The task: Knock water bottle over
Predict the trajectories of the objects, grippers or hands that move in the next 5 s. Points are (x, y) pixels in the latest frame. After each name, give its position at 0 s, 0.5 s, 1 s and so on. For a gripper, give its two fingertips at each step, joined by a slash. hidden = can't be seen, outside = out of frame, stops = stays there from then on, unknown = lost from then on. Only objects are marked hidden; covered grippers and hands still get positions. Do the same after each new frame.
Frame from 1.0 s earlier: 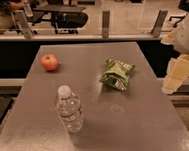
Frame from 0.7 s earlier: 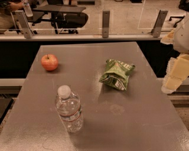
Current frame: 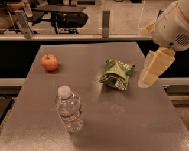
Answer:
clear plastic water bottle: (69, 110) (69, 110) (69, 110) (69, 110) (69, 110) (69, 107) (69, 100) (68, 92) (67, 84) (69, 84) (69, 87)
robot gripper: (142, 86)/(139, 33) (116, 95)/(112, 39) (100, 112)/(92, 54) (88, 128)/(79, 67) (79, 133)/(70, 75) (73, 129)/(65, 80) (68, 116)/(63, 77) (64, 103)/(62, 74) (61, 93)/(59, 67) (65, 95)/(62, 70) (67, 99)/(62, 77)

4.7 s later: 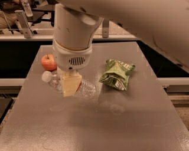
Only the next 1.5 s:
clear plastic water bottle: (70, 85) (69, 89) (67, 93) (65, 98)
robot gripper: (66, 96)/(62, 73) (67, 101)/(62, 79) (71, 111)/(60, 81) (77, 124)/(56, 82)

